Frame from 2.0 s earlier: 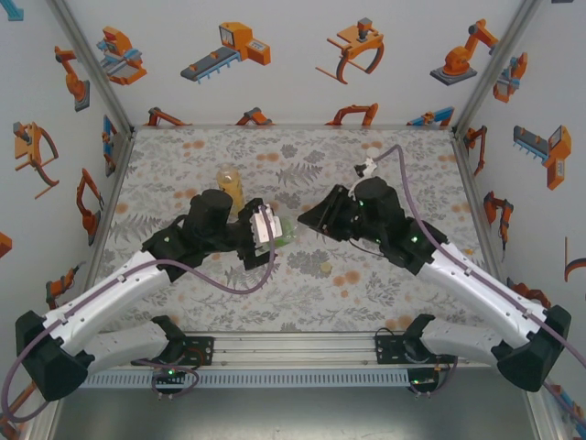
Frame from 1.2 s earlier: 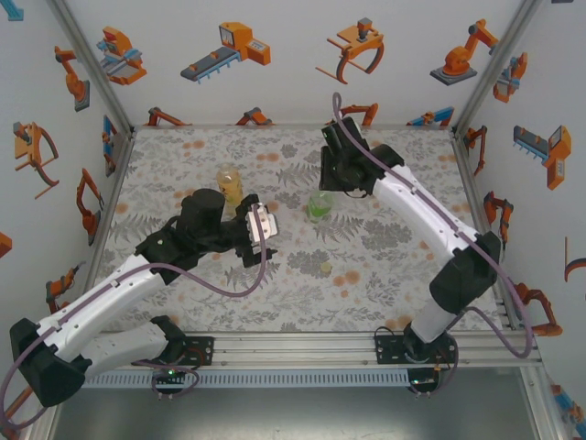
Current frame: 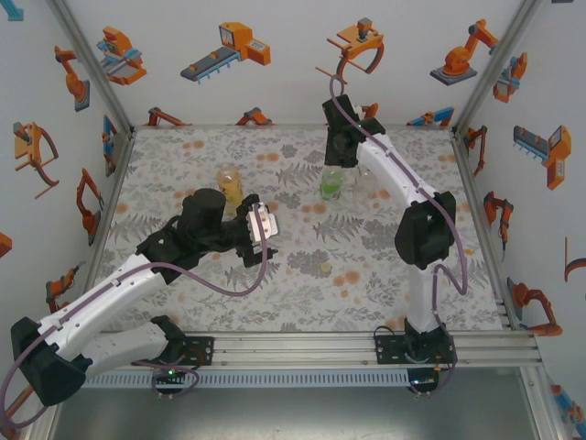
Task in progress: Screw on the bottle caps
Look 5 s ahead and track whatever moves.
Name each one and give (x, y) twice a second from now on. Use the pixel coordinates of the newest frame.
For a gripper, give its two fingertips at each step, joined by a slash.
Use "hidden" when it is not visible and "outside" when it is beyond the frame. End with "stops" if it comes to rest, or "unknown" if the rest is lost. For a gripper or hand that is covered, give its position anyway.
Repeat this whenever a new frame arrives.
yellow-label bottle: (231, 190) (231, 190) (231, 190) (231, 190) (231, 190) (231, 190) (232, 191) (236, 194) (255, 199) (278, 210) (297, 224)
robot's left gripper: (278, 214)/(285, 245) (278, 214)/(285, 245) (268, 204)/(278, 234) (199, 163)/(227, 183) (152, 160)/(191, 162) (160, 189)/(196, 191) (161, 189)/(197, 192) (170, 189)/(204, 194) (194, 183)/(222, 196) (240, 184)/(256, 210) (287, 204)/(288, 240)
robot's right gripper: (334, 149)/(345, 150) (332, 147)/(346, 149) (333, 143)/(349, 145) (304, 164)/(329, 161) (248, 179)/(272, 167) (222, 185)/(245, 170) (211, 171)/(231, 158) (214, 174)/(228, 164) (235, 175)/(249, 163) (272, 196)/(285, 178) (288, 220)/(294, 198)

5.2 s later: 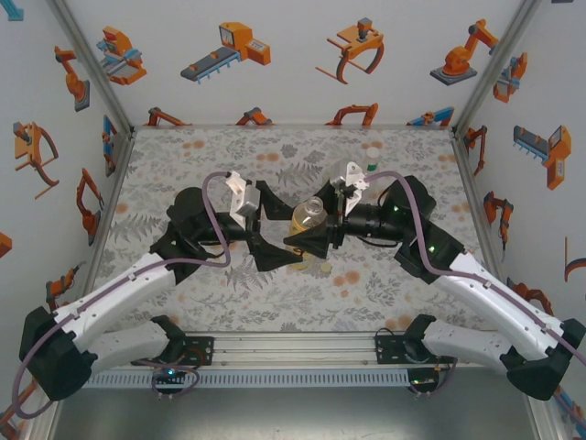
yellow-label bottle: (305, 230) (309, 227) (309, 227) (309, 227) (294, 215) (276, 200) (257, 185) (255, 193) stops
robot's left gripper: (300, 209)/(298, 248) (313, 212)/(308, 252) (319, 218)/(313, 253) (319, 223)/(314, 250) (319, 225)/(315, 248) (300, 209)/(300, 230) (258, 187)/(265, 204) (254, 197)/(262, 214) stops
robot's right gripper: (288, 224)/(292, 201) (293, 224)/(297, 200) (297, 223)/(300, 197) (297, 224)/(300, 198) (298, 222)/(302, 197) (318, 212)/(334, 183) (317, 199)/(341, 187) (313, 226)/(335, 223) (315, 248)/(334, 244) (315, 253)/(331, 250) (315, 254)/(329, 252)

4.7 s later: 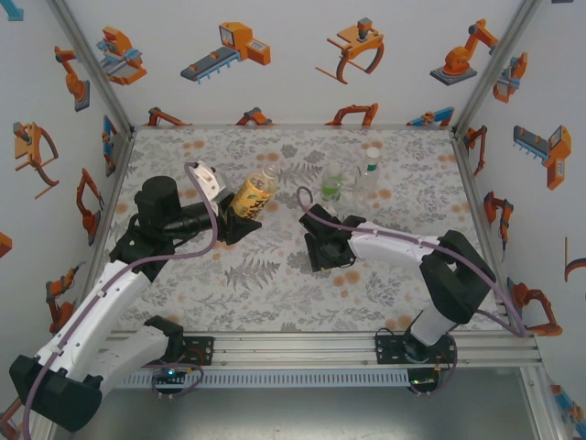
yellow-label bottle: (254, 195) (254, 195) (254, 195) (254, 195) (254, 195) (254, 195) (259, 201) (267, 222) (273, 244) (276, 253) (278, 258)
pale yellow bottle cap: (326, 268) (326, 268) (326, 268) (326, 268) (326, 268) (326, 268) hidden (331, 235) (329, 244) (325, 252) (318, 255)
robot's left gripper: (252, 195)/(260, 212) (252, 195)/(260, 212) (252, 195)/(260, 212) (252, 195)/(260, 212) (252, 195)/(260, 212) (252, 195)/(260, 212) (256, 198)/(263, 215) (271, 219)/(274, 239) (276, 238)/(276, 260) (278, 249)/(276, 271) (279, 252)/(277, 274)
robot's right gripper: (315, 254)/(330, 251) (315, 253)/(329, 251) (315, 253)/(327, 251) (317, 255)/(328, 253) (317, 254)/(327, 253) (317, 254)/(327, 252) (317, 236)/(327, 234) (319, 221)/(328, 215) (326, 242)/(331, 229) (322, 258)/(323, 242) (315, 259)/(314, 244)

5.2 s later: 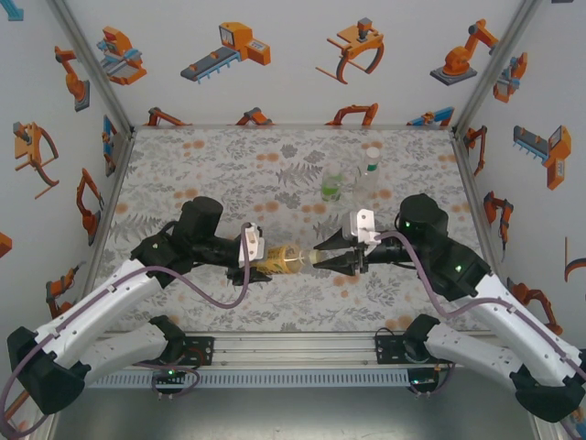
yellow-label bottle: (279, 259) (279, 259) (279, 259) (279, 259) (280, 259) (279, 259) (276, 252) (272, 243) (271, 241) (275, 243) (277, 250)
pale yellow bottle cap: (316, 257) (312, 256) (310, 256) (310, 256) (311, 256) (310, 255) (306, 246) (299, 234) (297, 230) (301, 234) (306, 243)
robot's left gripper: (279, 253)/(277, 275) (279, 254)/(277, 275) (278, 253)/(277, 274) (278, 254)/(277, 275) (279, 253)/(278, 274) (278, 254)/(277, 275) (274, 248)/(274, 269) (268, 237)/(272, 258) (267, 237)/(271, 257) (273, 236)/(276, 257) (277, 243)/(278, 264)
robot's right gripper: (313, 259)/(313, 243) (309, 258)/(309, 243) (307, 256)/(306, 241) (306, 258)/(305, 243) (308, 259)/(307, 243) (306, 258)/(305, 243) (301, 242)/(304, 229) (302, 212)/(309, 212) (304, 210)/(309, 214) (301, 208)/(313, 214) (314, 219)/(327, 205)

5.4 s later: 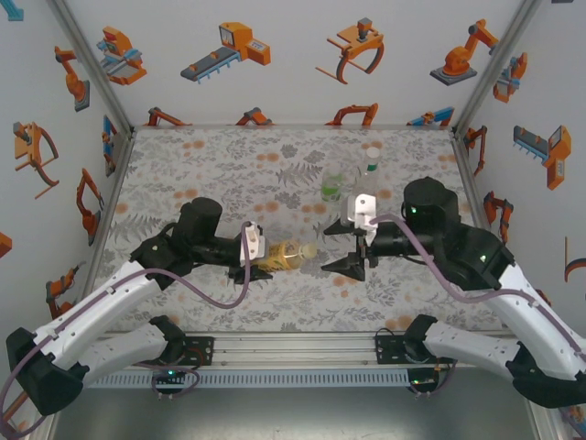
yellow-label bottle: (279, 256) (279, 258) (279, 258) (279, 258) (282, 260) (286, 267) (288, 269) stops
pale yellow bottle cap: (309, 251) (309, 255) (309, 255) (309, 254) (313, 257) (317, 262) (326, 265) (322, 263) (320, 263) stops
robot's left gripper: (279, 251)/(278, 272) (280, 254)/(278, 275) (280, 254)/(278, 275) (280, 254)/(278, 275) (283, 254)/(280, 275) (287, 262)/(282, 282) (289, 269)/(281, 288) (290, 270)/(282, 288) (290, 271)/(282, 288) (291, 273)/(282, 289) (290, 276)/(280, 292)
robot's right gripper: (318, 257)/(319, 228) (309, 258)/(308, 233) (304, 258)/(303, 238) (303, 254)/(302, 240) (311, 260)/(309, 245) (316, 270)/(313, 255) (325, 275)/(321, 260) (321, 273)/(317, 257) (318, 274)/(314, 259) (319, 276)/(314, 261) (318, 280)/(312, 265)

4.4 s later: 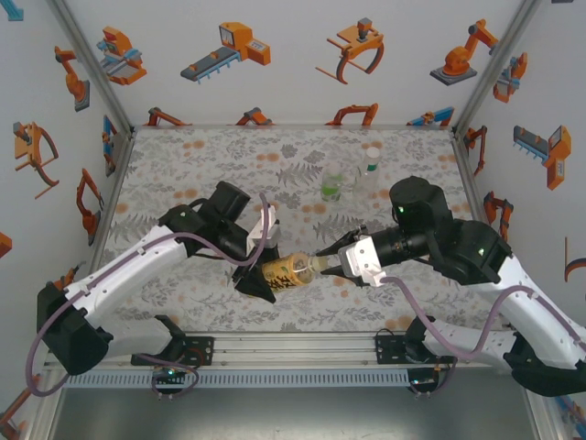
yellow-label bottle: (287, 271) (287, 274) (283, 268) (281, 258) (279, 249) (277, 235) (272, 225) (279, 234) (283, 254) (284, 264) (284, 265)
pale yellow bottle cap: (320, 264) (320, 267) (313, 262) (310, 248) (307, 237) (302, 219) (297, 209) (306, 221) (311, 245) (313, 257) (314, 258)
robot's left gripper: (291, 273)/(282, 289) (290, 275)/(280, 292) (284, 267)/(278, 286) (283, 257)/(279, 276) (284, 249)/(282, 268) (274, 232)/(278, 250) (266, 224)/(273, 241) (276, 223)/(281, 242) (286, 258)/(281, 277) (286, 266)/(280, 284) (287, 266)/(280, 284)
robot's right gripper: (319, 276)/(314, 261) (318, 280)/(313, 265) (308, 264)/(307, 249) (310, 242)/(313, 229) (312, 227)/(317, 216) (312, 199)/(318, 199) (311, 192)/(316, 198) (314, 194)/(331, 194) (324, 257)/(326, 223) (313, 269)/(308, 245) (310, 267)/(306, 250)

